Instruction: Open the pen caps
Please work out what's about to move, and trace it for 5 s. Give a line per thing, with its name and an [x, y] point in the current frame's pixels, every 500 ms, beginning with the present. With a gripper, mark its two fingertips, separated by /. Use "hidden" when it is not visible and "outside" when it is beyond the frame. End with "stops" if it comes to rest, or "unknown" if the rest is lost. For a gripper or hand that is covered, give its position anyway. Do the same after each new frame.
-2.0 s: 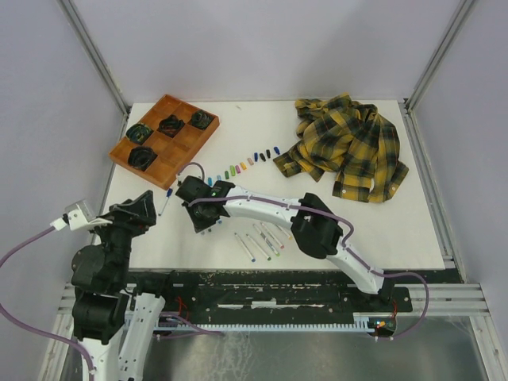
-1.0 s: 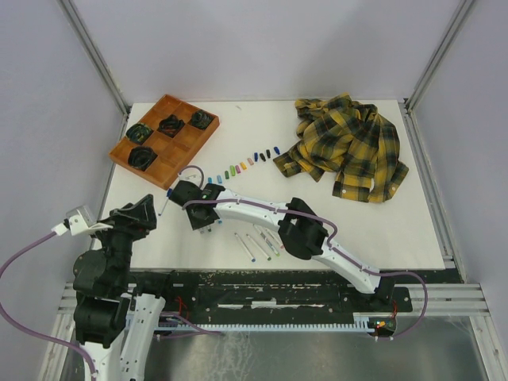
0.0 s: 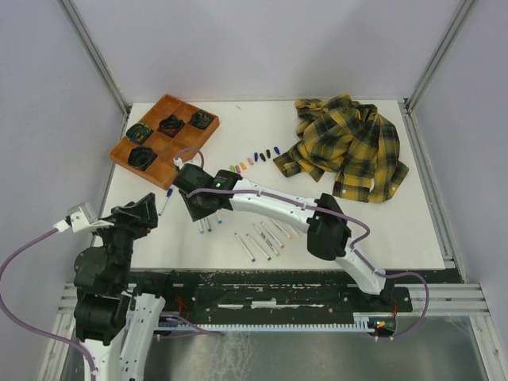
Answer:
white pen body: [164, 204] hidden hidden hidden [169, 203] [178, 203] [188, 193] [209, 190] [239, 194] [251, 193] [252, 192]
blue pen cap: [169, 192] hidden hidden hidden hidden hidden [187, 171] [204, 173] [235, 177] [246, 175] [247, 175]
robot's left gripper: [135, 200]/[152, 192] [171, 195]/[186, 188] [162, 198]/[178, 192] [157, 201]/[175, 198] [171, 197]/[175, 197] [179, 200]/[179, 200] [177, 185]/[177, 185] [216, 189]/[216, 189] [245, 189]/[245, 189] [247, 181]/[247, 181] [250, 180]/[251, 180]
robot's right gripper: [194, 215]/[201, 212] [241, 196]/[245, 193] [259, 204]/[260, 197] [268, 195]/[269, 190] [270, 190]/[271, 185] [270, 189]/[271, 184] [272, 192]/[271, 186] [272, 197]/[271, 188] [255, 197]/[255, 190] [250, 198]/[251, 191] [248, 197]/[248, 197]

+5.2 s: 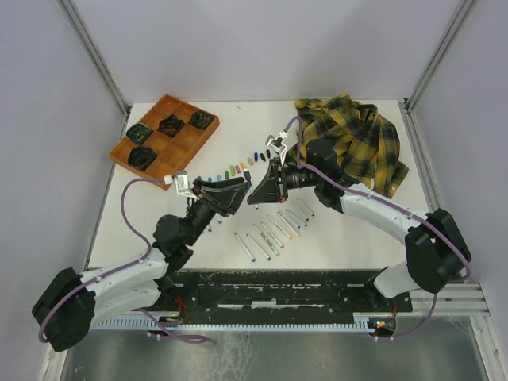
white pen body: [252, 193] [254, 194] [256, 197] [256, 196] [254, 194] [281, 184] hidden hidden [358, 220] [357, 221] [353, 226]
blue pen cap: [248, 175] [248, 179] [249, 181] [232, 160] [202, 123] [220, 134] hidden hidden hidden hidden [342, 201]
robot's left gripper: [243, 177]/[249, 182] [231, 171]/[240, 174] [247, 176]/[251, 179] [254, 177]/[254, 178] [230, 138]/[231, 138] [207, 117]/[207, 117] [285, 177]/[286, 177] [327, 198]/[329, 197] [331, 210]/[332, 210] [331, 209]/[334, 208] [332, 208]/[337, 205]
robot's right gripper: [248, 199]/[248, 199] [251, 201]/[251, 201] [253, 204]/[253, 204] [254, 204]/[254, 204] [250, 194]/[250, 194] [268, 191]/[268, 191] [342, 206]/[342, 206] [368, 228]/[368, 228] [359, 224]/[359, 224] [357, 227]/[357, 227] [356, 229]/[358, 228]

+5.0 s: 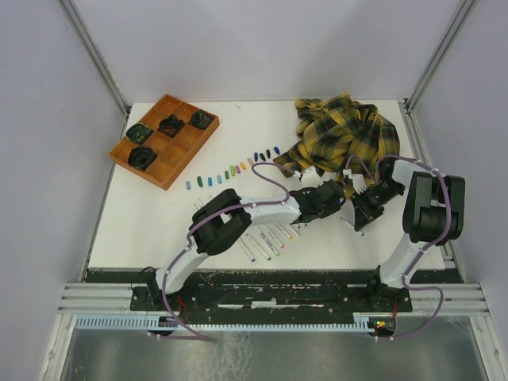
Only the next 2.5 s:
robot's left gripper: [332, 208]/[337, 205] [321, 207]/[327, 205] [303, 203]/[310, 201] [277, 199]/[291, 200] [227, 174]/[251, 177] [189, 118]/[216, 116]
robot's right gripper: [356, 229]/[358, 228] [356, 229]/[359, 226] [357, 218]/[361, 215] [354, 217]/[357, 213] [362, 194]/[375, 180] [377, 114]/[404, 101]

